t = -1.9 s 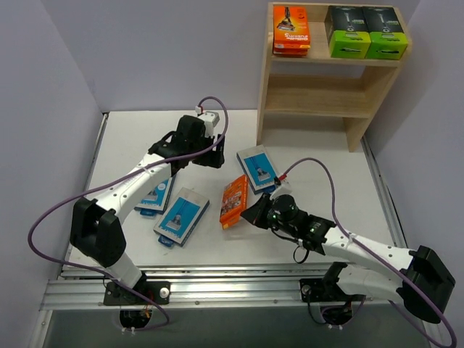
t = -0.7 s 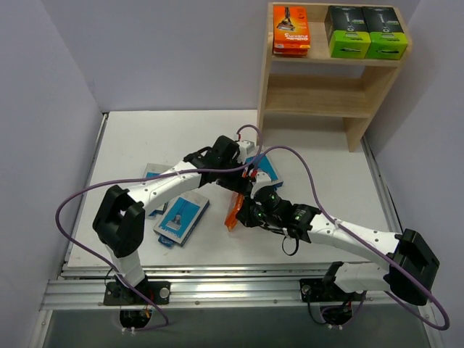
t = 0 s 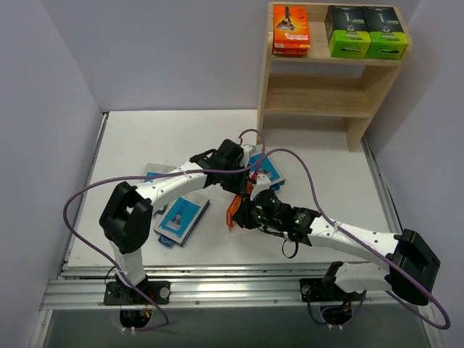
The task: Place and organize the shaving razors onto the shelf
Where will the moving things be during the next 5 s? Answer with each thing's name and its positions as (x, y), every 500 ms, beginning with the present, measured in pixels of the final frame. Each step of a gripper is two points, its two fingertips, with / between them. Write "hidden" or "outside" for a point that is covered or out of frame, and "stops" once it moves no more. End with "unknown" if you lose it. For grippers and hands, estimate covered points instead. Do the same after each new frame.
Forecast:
orange razor box: (241, 199) (218, 178) (218, 156) (225, 155) (223, 150) (223, 152) (222, 154) (222, 157) stops
robot's left gripper: (241, 192)/(246, 193) (223, 180)/(228, 182) (210, 147)/(214, 147) (215, 145)/(216, 145) (211, 141)/(210, 141) (210, 142)/(209, 142) (210, 146)/(209, 145) (210, 147)/(208, 146) (210, 149)/(209, 147) (210, 151)/(208, 150) (210, 154)/(209, 153)
robot's right gripper: (233, 217)/(237, 216) (233, 214)/(244, 212) (238, 202)/(253, 203) (248, 193)/(260, 196) (239, 190)/(247, 191) (233, 191)/(240, 191) (228, 186)/(234, 186) (227, 185)/(233, 185) (228, 184)/(233, 185) (233, 180)/(237, 181) (237, 179)/(240, 181)

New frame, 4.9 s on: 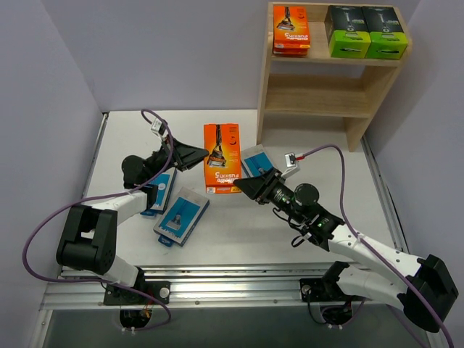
orange razor box: (223, 159) (225, 162) (230, 167) (237, 170) (245, 148) (246, 94) (270, 38) (296, 10) (294, 10) (290, 14) (291, 15)
robot's left gripper: (210, 153)/(209, 151) (212, 159)/(211, 157) (213, 164)/(211, 160) (211, 167)/(208, 160) (204, 165)/(205, 161) (189, 160)/(200, 160) (188, 164)/(199, 165) stops
robot's right gripper: (235, 180)/(239, 181) (242, 179)/(245, 181) (250, 181)/(252, 183) (257, 182)/(258, 185) (265, 172)/(265, 175) (267, 111)/(268, 115) (289, 54)/(289, 59) (320, 19)/(321, 25) (313, 18)/(314, 24) (310, 22)/(311, 29) (310, 24)/(312, 30)

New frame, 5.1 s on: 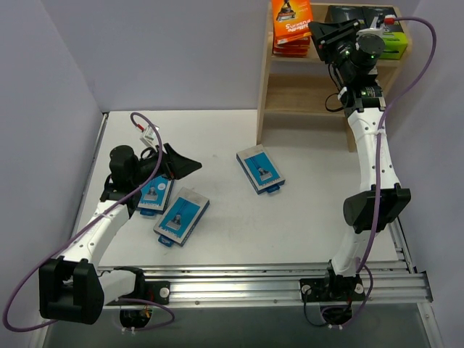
robot's right gripper: (311, 24)/(312, 31) (312, 24)/(313, 30) (311, 24)/(312, 31) (311, 22)/(312, 34) (310, 21)/(312, 35) (309, 24)/(311, 38) (309, 27)/(312, 42) (311, 25)/(314, 40) stops

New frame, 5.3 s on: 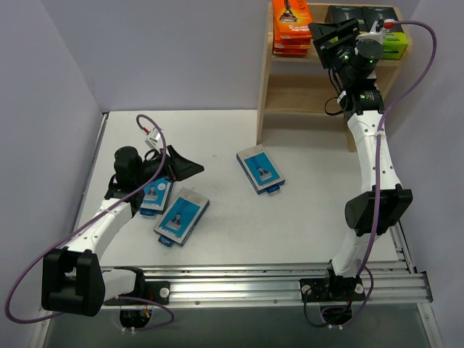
robot's right gripper: (311, 25)/(316, 40) (310, 26)/(315, 40) (307, 27)/(313, 40) (305, 31)/(313, 43) (307, 28)/(316, 40) (306, 28)/(315, 40) (302, 29)/(312, 40) (305, 26)/(315, 37) (309, 26)/(319, 37) (315, 26)/(325, 37) (313, 26)/(323, 37)

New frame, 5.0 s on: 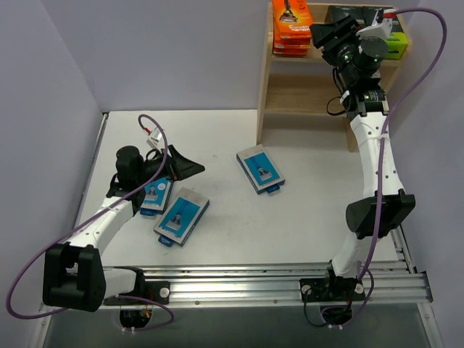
robot's left gripper: (196, 168)/(204, 167) (197, 168)/(205, 167) (197, 169)/(205, 167) (197, 168)/(205, 167) (197, 168)/(205, 167) (197, 168)/(205, 167) (197, 169)/(205, 167) (197, 169)/(205, 168) (193, 170)/(203, 170) (189, 167)/(206, 174) (184, 177)/(206, 188)
robot's right gripper: (313, 26)/(323, 37) (310, 28)/(320, 39) (309, 26)/(319, 37) (301, 27)/(311, 36) (300, 27)/(311, 36) (300, 27)/(311, 36) (301, 26)/(313, 36) (308, 24)/(321, 36) (322, 28)/(337, 39) (312, 108)/(325, 110) (296, 163)/(311, 164)

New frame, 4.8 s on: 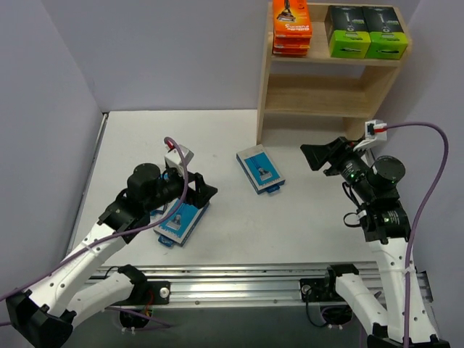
blue razor box: (260, 170) (260, 170) (260, 170) (260, 170) (260, 170) (260, 170) (260, 170) (259, 169) (258, 168) (261, 164) (280, 159)
robot's left gripper: (197, 176)/(216, 188) (164, 171)/(190, 178) (157, 171)/(181, 175) (152, 169)/(177, 172) (156, 170)/(180, 174) (156, 170)/(181, 174) (157, 171)/(182, 174) (160, 171)/(184, 175) (162, 171)/(186, 175) stops
robot's right gripper: (303, 145)/(318, 145) (291, 179)/(305, 181) (288, 191)/(298, 198) (284, 194)/(293, 203) (280, 187)/(288, 196) (273, 185)/(279, 192) (273, 187)/(276, 191) (271, 185)/(274, 189) (270, 184)/(271, 186) (272, 178)/(273, 179) (285, 162)/(286, 163)

